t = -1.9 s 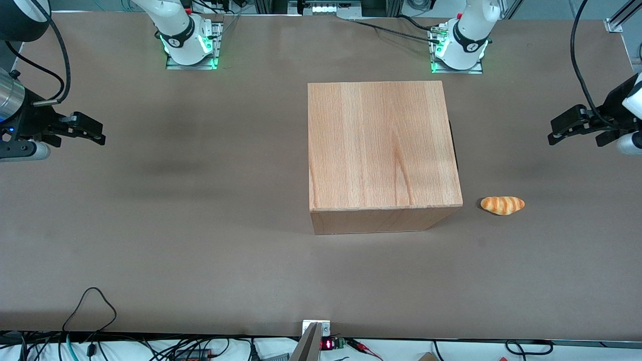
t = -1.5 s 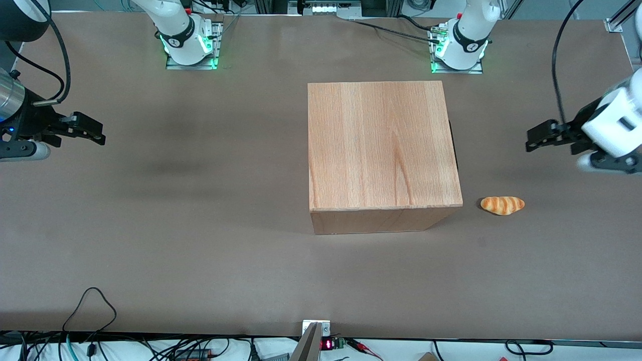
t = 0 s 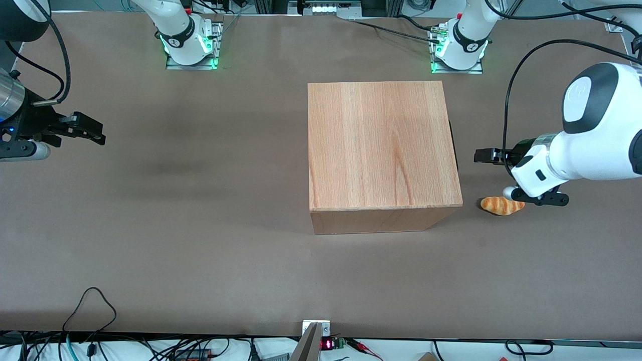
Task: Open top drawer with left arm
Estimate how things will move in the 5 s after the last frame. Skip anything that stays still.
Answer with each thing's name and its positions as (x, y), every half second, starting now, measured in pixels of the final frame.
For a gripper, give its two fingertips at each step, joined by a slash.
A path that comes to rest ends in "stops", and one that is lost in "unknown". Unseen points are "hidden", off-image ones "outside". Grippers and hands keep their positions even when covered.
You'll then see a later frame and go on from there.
gripper: (477, 158)/(509, 162) (470, 161)/(500, 165) (463, 159)/(492, 162) (459, 157)/(488, 161) (457, 156)/(485, 160) (457, 158)/(485, 161) (456, 158)/(483, 160) (455, 157)/(482, 160) (453, 157)/(479, 159) (452, 159)/(479, 161) (452, 163)/(478, 164)

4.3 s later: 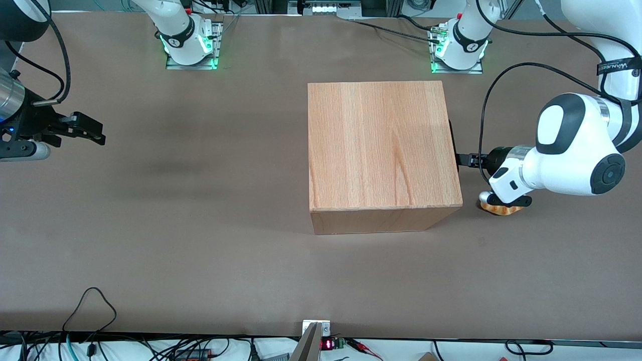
wooden top drawer with black handle: (409, 149) (411, 149) (412, 149) (421, 150) (435, 151) (450, 151) (466, 151) (478, 151) (489, 151) (493, 151) (496, 151)
gripper: (452, 158)/(479, 160) (453, 161)/(479, 162) (453, 163)/(479, 164) (460, 165)/(485, 165) (473, 166)/(498, 165) (486, 166)/(510, 164) (507, 166)/(530, 162) (519, 166)/(541, 161) (529, 166)/(551, 160) stops

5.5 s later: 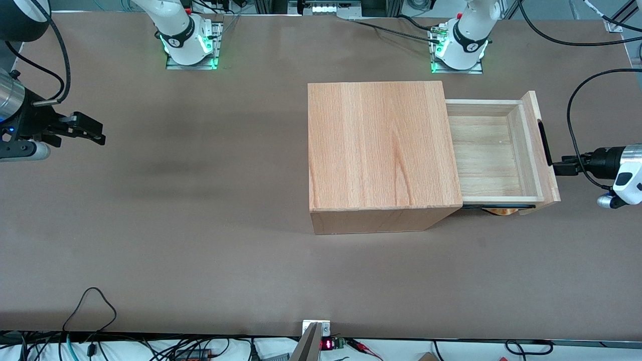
gripper: (540, 167)/(561, 160) (540, 167)/(561, 159) (540, 165)/(562, 159) (548, 171)/(569, 163) (549, 171)/(570, 163) (549, 171)/(570, 163) (561, 167)/(584, 160) (573, 166)/(596, 160) (570, 159)/(596, 155) (548, 151)/(581, 151) (530, 141)/(566, 144)

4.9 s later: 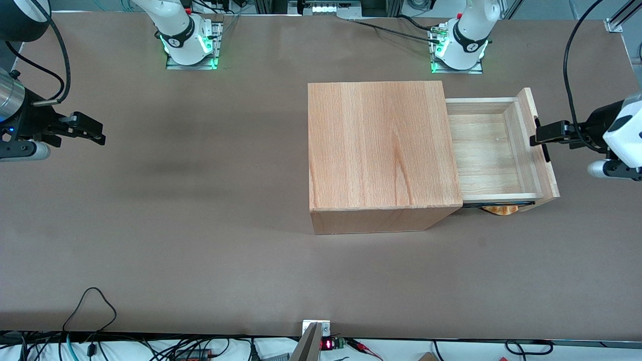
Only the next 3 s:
gripper: (532, 142)/(568, 145) (510, 129)/(551, 134) (522, 128)/(560, 130) (521, 128)/(560, 129) (527, 122)/(566, 123) (545, 126)/(584, 126) (542, 127)/(581, 127)

